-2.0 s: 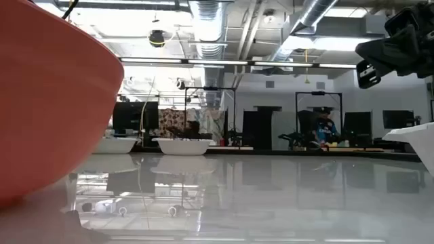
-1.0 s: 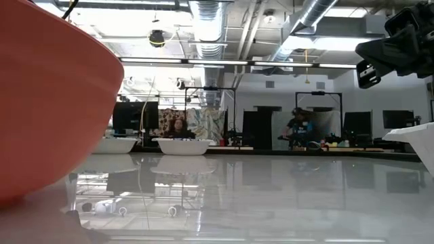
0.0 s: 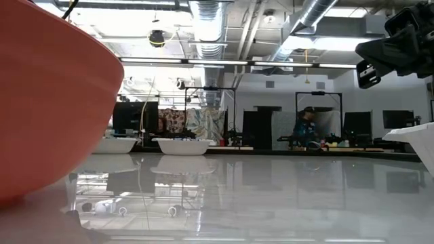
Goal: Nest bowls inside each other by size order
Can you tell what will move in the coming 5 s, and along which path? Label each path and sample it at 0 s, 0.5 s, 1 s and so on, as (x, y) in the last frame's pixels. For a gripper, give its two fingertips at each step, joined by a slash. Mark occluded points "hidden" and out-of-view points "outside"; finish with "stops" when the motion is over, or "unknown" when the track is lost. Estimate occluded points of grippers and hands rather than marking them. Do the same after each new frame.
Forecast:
robot's left gripper: (131, 84)/(129, 77) (131, 85)/(129, 77) (131, 86)/(129, 75) (133, 85)/(135, 73) (129, 17)/(125, 2) outside (144, 3)/outside (115, 54)/(124, 53) (112, 83)/(119, 86) (122, 93)/(130, 95) (140, 108)/(151, 107)
robot's right gripper: (353, 50)/(351, 52) (353, 50)/(351, 52) (353, 50)/(351, 52) (353, 50)/(351, 52) (352, 22)/(351, 25) (345, 19)/(344, 22) (346, 18)/(345, 20) outside outside outside outside/(295, 2)

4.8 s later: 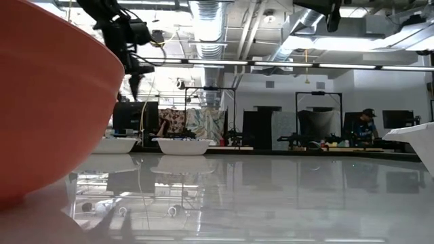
white paper bowl with blue pattern: (111, 145) (111, 145) (111, 145) (113, 141) (111, 142) (109, 144) (108, 144) (111, 140) (116, 134) (114, 143) (113, 145)
robot's left gripper: (137, 98)/(149, 97) (138, 107)/(144, 112) (120, 123)/(125, 129) (111, 131)/(113, 139) (110, 135)/(110, 135) (125, 123)/(125, 123) (132, 110)/(131, 116) (123, 125)/(123, 134) (115, 143)/(115, 143) (130, 109)/(130, 109) (131, 111)/(131, 111)
robot's right gripper: outside outside/(289, 11) (282, 0)/(284, 18) outside/(284, 17) outside/(284, 18) outside/(284, 18) (282, 2)/(284, 21) (282, 4)/(284, 21) (282, 4)/(284, 21) (282, 4)/(284, 22) (283, 8)/(285, 25)

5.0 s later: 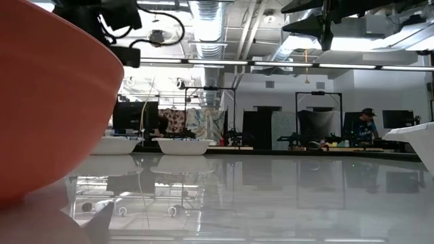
white paper bowl with blue pattern: (113, 145) (113, 145) (111, 144) (128, 116) (156, 61) (163, 31) (155, 23) (149, 19) (146, 20) (148, 23) (150, 26)
robot's left gripper: (131, 111)/(131, 111) (125, 125)/(123, 133) (113, 142)/(112, 146) (129, 118)/(130, 118) (161, 49)/(161, 49) (154, 36)/(154, 36) (140, 32)/(140, 32) (130, 32)/(130, 32) (132, 16)/(129, 17) outside outside
robot's right gripper: (283, 8)/(285, 25) (284, 16)/(287, 33) (284, 16)/(287, 33) (284, 15)/(286, 32) (279, 3)/(281, 22) outside/(251, 20) (204, 3)/(212, 23) (184, 7)/(189, 20) (189, 19)/(189, 19) (189, 20)/(189, 21) (192, 30)/(192, 30)

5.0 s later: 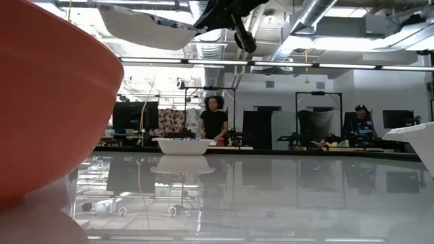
robot's left gripper: outside outside outside outside (16, 10)/(9, 1) outside outside outside outside outside outside
robot's right gripper: (192, 30)/(192, 30) (120, 20)/(120, 20) outside outside outside outside outside outside outside outside outside

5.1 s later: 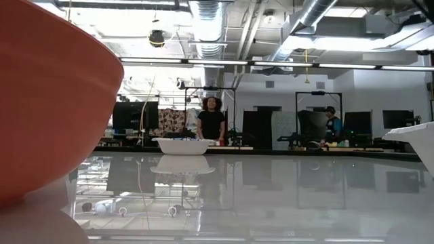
robot's left gripper: outside outside outside outside outside outside (115, 7)/outside outside outside outside (198, 2)/outside

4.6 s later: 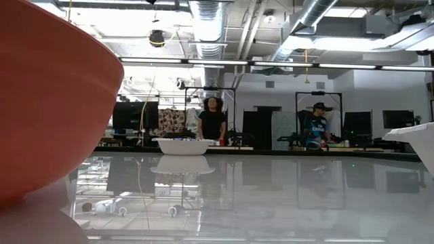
robot's left gripper: outside (200, 3)/outside (206, 3)/outside outside outside (183, 30)/(187, 20) (182, 89)/(185, 88) (186, 109)/(185, 112) (182, 125)/(180, 131) (185, 138)/(181, 144) (180, 140)/(180, 142)

